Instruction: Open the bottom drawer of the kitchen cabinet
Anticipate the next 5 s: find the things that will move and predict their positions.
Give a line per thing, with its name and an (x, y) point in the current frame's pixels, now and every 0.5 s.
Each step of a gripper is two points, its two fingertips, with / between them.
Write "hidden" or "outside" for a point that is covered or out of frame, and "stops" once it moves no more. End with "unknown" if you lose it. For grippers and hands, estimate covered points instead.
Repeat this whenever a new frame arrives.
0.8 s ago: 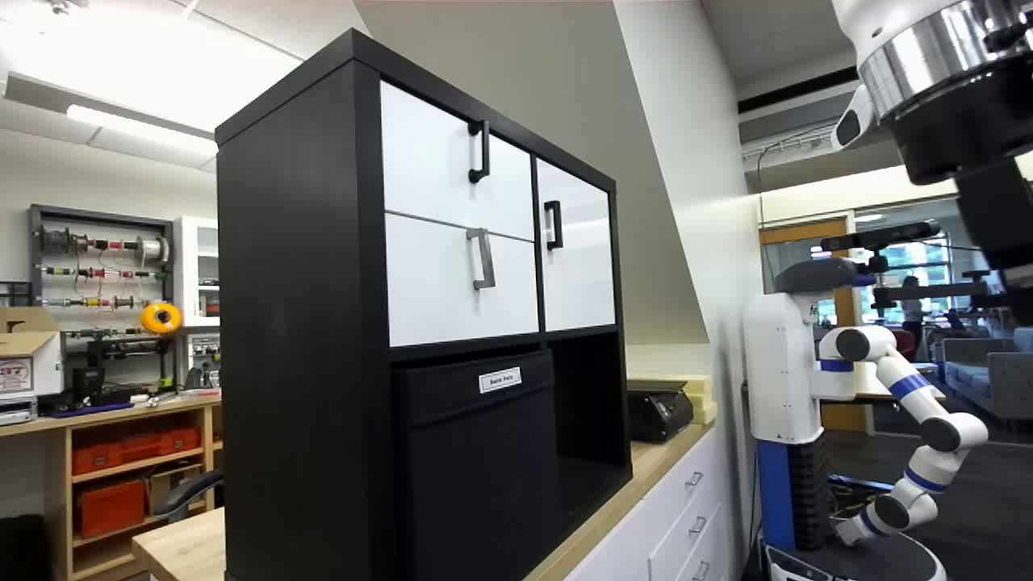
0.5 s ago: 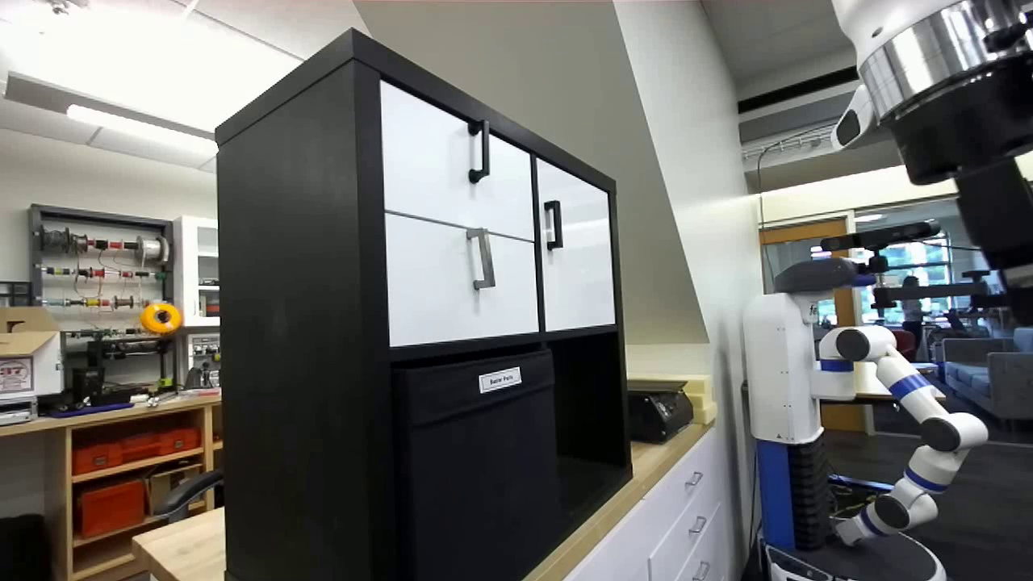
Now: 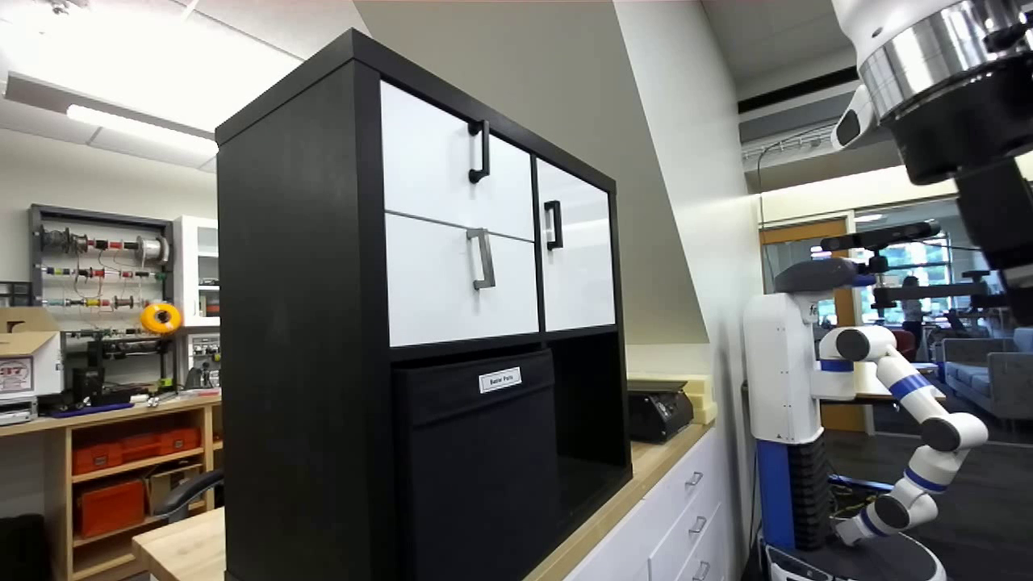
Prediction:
gripper: (1031, 309)/outside (1014, 304)/(1019, 314) (907, 288)/(889, 288) (781, 281)/(750, 278) (690, 283)/(654, 282) (674, 278)/(637, 277) (667, 274)/(631, 275) (621, 259)/(583, 258) (578, 261)/(539, 259) (543, 259)/(503, 257) (511, 261)/(476, 260)

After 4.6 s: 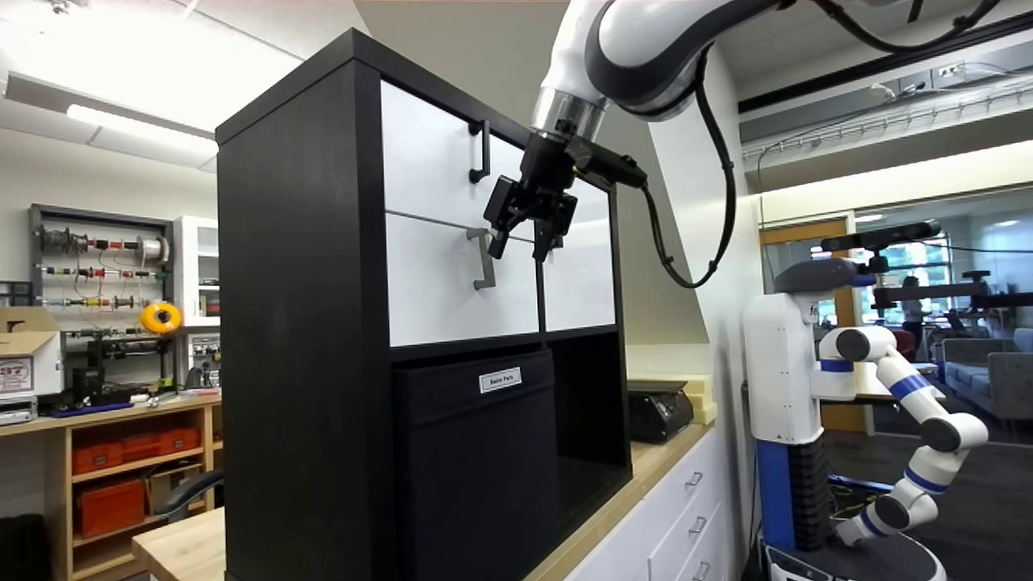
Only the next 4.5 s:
white drawer with silver handle: (465, 282) (465, 282) (465, 282) (469, 281) (475, 280) (496, 277) (525, 274) (549, 271) stops
gripper: (536, 259)/(496, 257) (506, 262)/(475, 261) (487, 265)/(476, 265) (484, 265)/(477, 265) (495, 263)/(489, 263) (530, 256)/(524, 256) (582, 250)/(577, 249) (642, 278)/(633, 277) (695, 319)/(678, 325) (753, 295)/(742, 300)

